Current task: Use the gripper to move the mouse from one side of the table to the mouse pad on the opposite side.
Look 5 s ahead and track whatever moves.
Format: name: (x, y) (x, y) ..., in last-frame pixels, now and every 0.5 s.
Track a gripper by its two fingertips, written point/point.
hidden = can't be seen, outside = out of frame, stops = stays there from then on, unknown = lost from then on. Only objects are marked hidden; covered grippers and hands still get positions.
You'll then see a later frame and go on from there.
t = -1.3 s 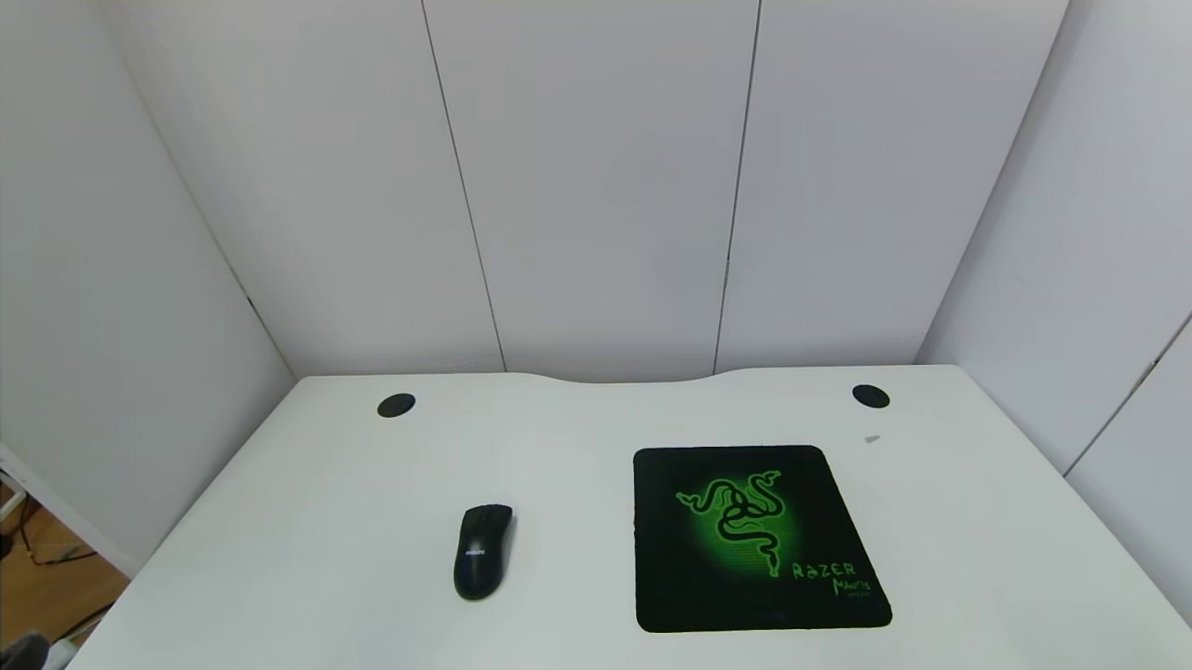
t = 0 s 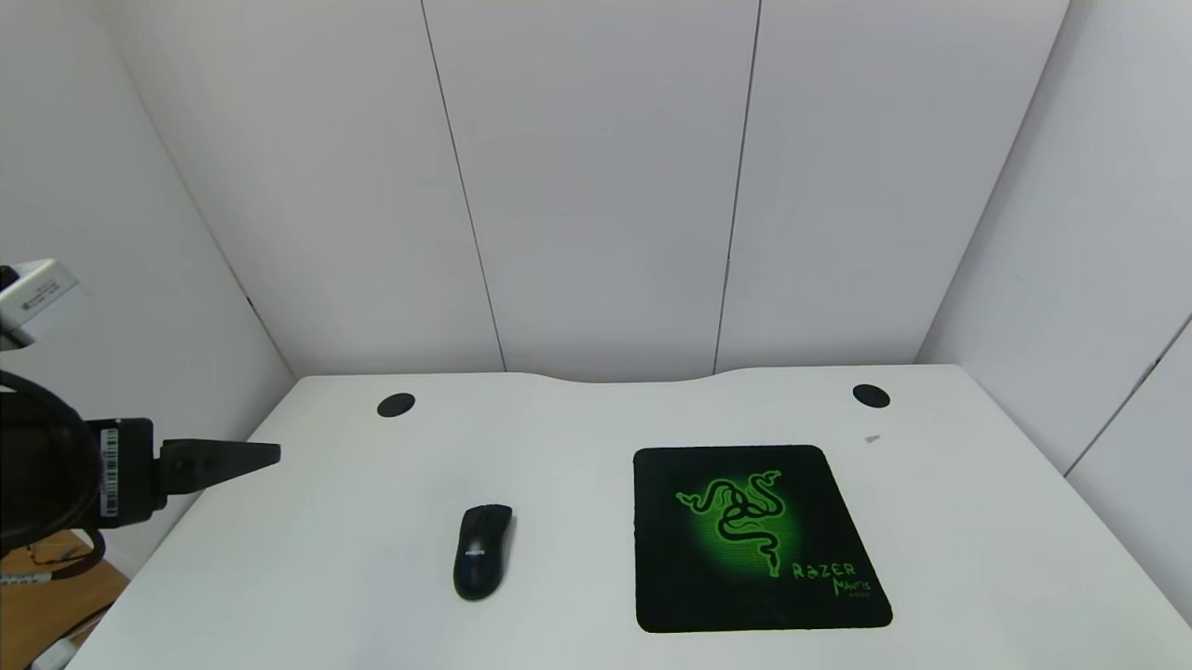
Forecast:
robot's left gripper: (133, 449)/(261, 440) (214, 464)/(337, 443) (310, 475)/(422, 459) (359, 499)/(462, 487) (397, 519)/(489, 507) (404, 548)/(494, 539) (422, 547)/(506, 538) (426, 550)/(509, 541) (442, 550)/(499, 543) (449, 550)/(492, 545) (447, 545)/(490, 541)

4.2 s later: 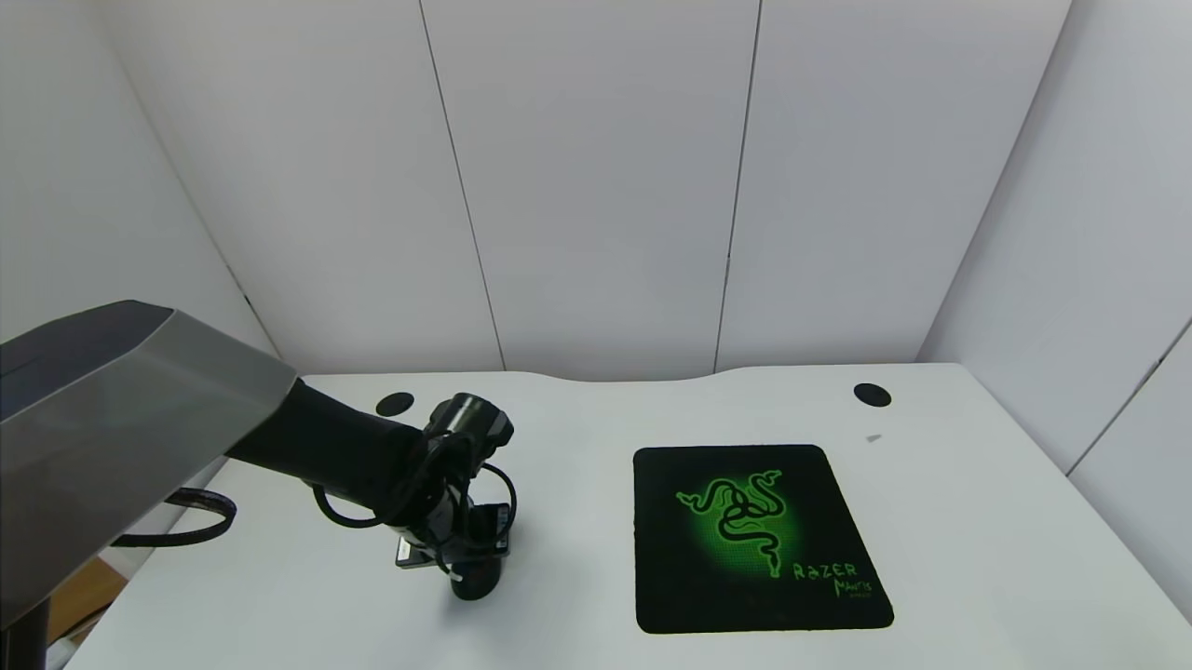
black computer mouse: (480, 551) (480, 551) (477, 537) (477, 525) (497, 513) (544, 496) (593, 494) (642, 495) (661, 513) (673, 535) (682, 554)
robot's left gripper: (449, 550)/(493, 545) (450, 550)/(492, 545) (445, 536)/(488, 531) (436, 525)/(482, 519) (458, 508)/(506, 500) (509, 491)/(558, 481) (565, 480)/(612, 470) (615, 488)/(660, 480) (644, 506)/(687, 499) (659, 530)/(701, 525) (661, 545)/(703, 540)

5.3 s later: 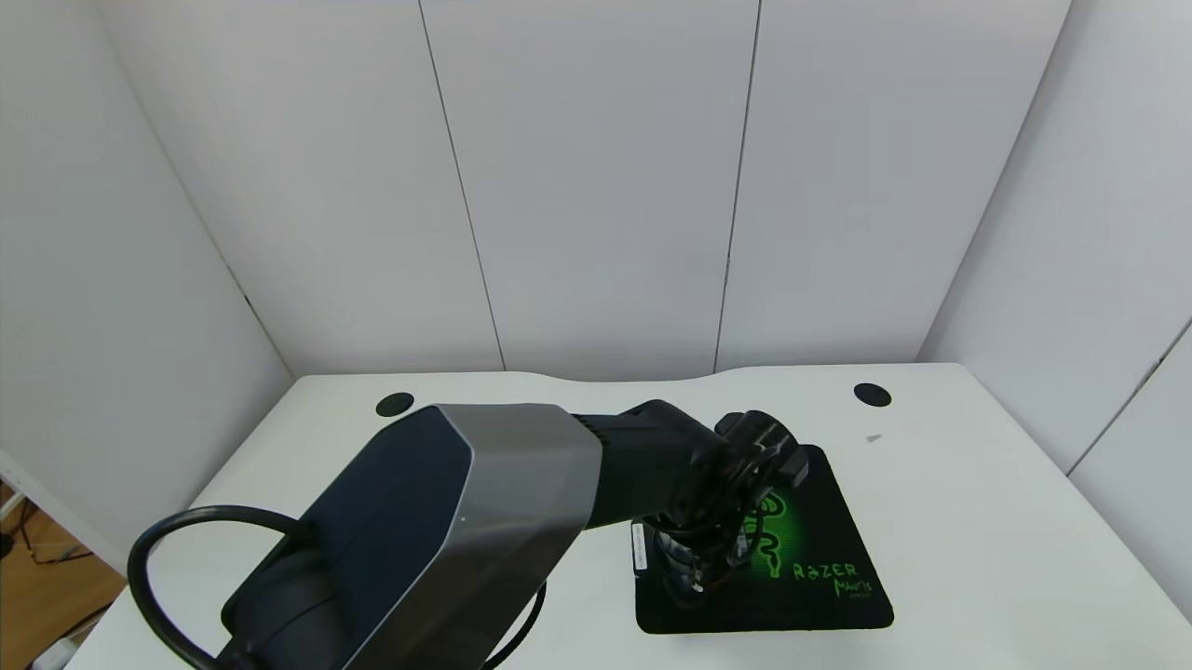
robot's left gripper: (661, 549)/(703, 544) (659, 555)/(701, 551) (658, 558)/(699, 554) (657, 556)/(698, 553) (657, 557)/(698, 554) (645, 558)/(710, 552) (639, 554)/(714, 548) (635, 547)/(715, 540) (596, 488)/(680, 478) (492, 434)/(580, 414) (314, 401)/(413, 372)

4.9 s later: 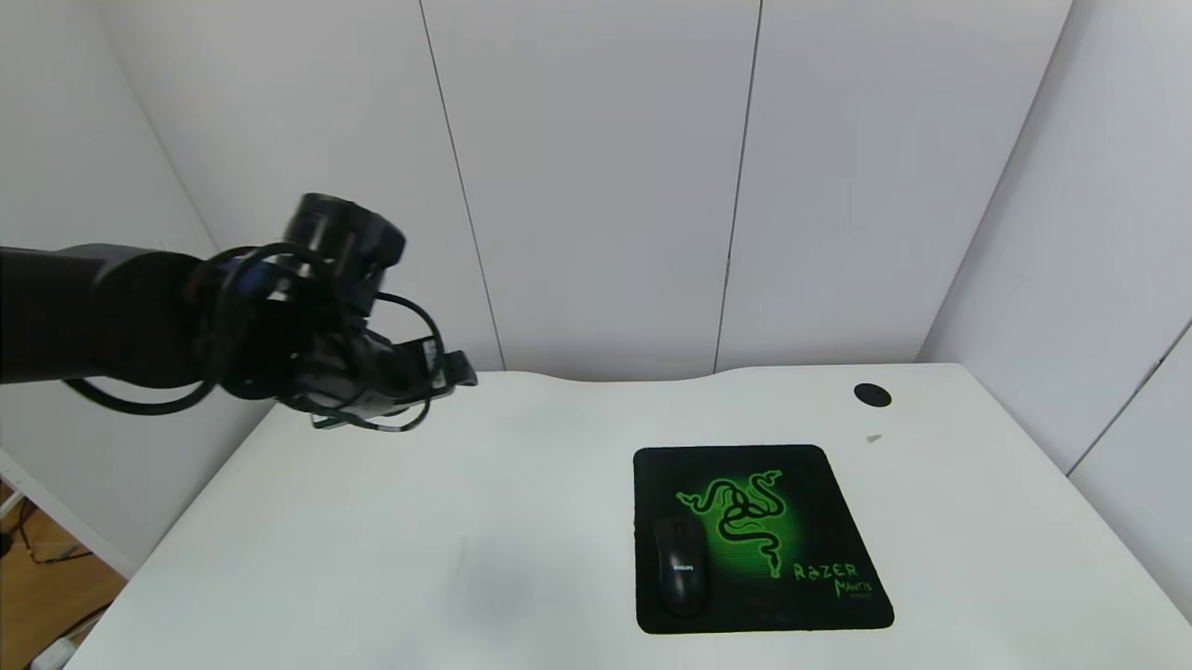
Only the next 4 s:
robot's left gripper: (363, 400)/(457, 374) (173, 394)/(288, 358) outside/(110, 341) outside outside outside outside outside outside

